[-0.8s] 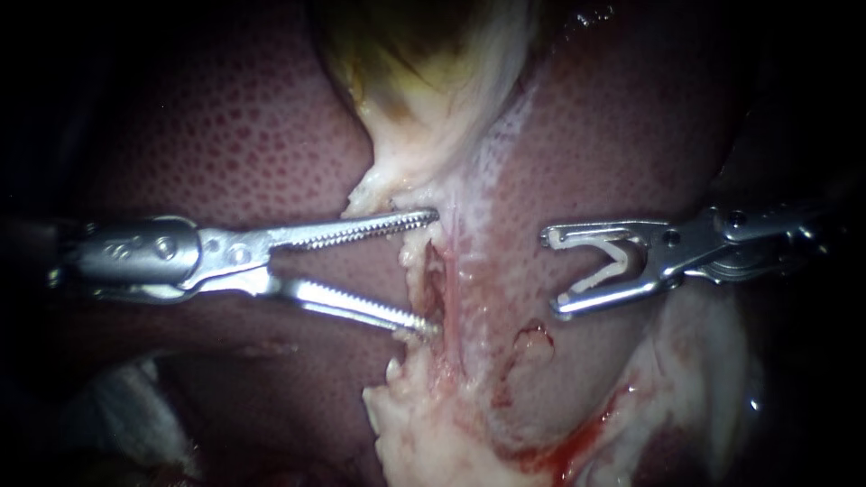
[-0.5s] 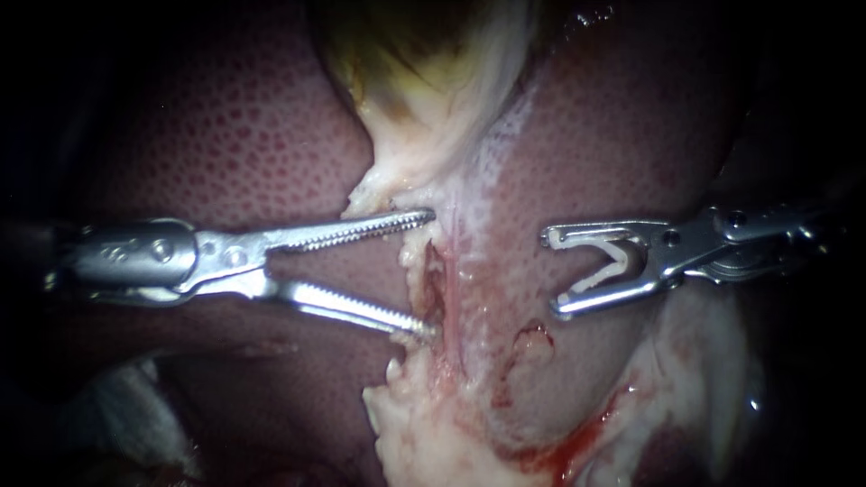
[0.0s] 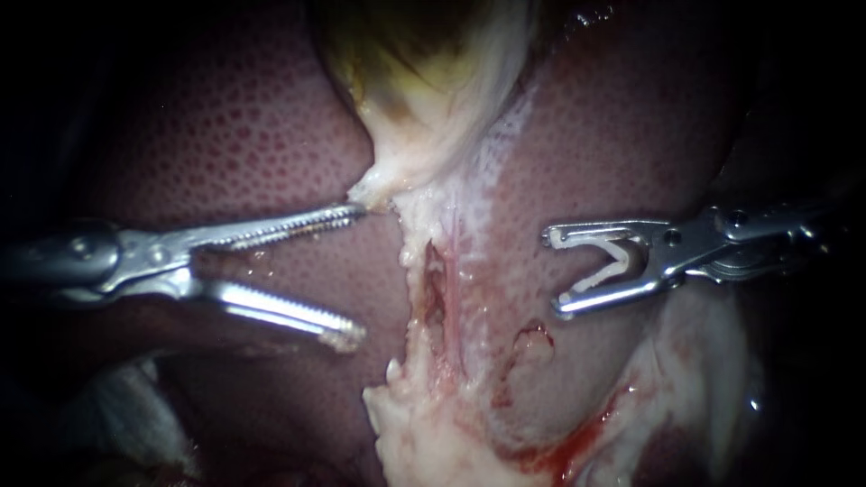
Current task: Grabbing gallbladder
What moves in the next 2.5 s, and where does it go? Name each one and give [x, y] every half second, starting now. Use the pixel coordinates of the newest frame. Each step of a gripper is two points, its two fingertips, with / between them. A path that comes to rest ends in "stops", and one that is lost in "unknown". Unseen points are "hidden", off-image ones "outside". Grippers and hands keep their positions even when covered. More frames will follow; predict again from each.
yellow-green gallbladder: [421, 85] [421, 85] [421, 85] [421, 85] [411, 80] [395, 73]
left gripper: [361, 211]/[361, 340] [302, 142]/[306, 269] [339, 157]/[341, 236] [377, 173]/[376, 203] [347, 153]/[347, 176] [301, 128]/[301, 151]

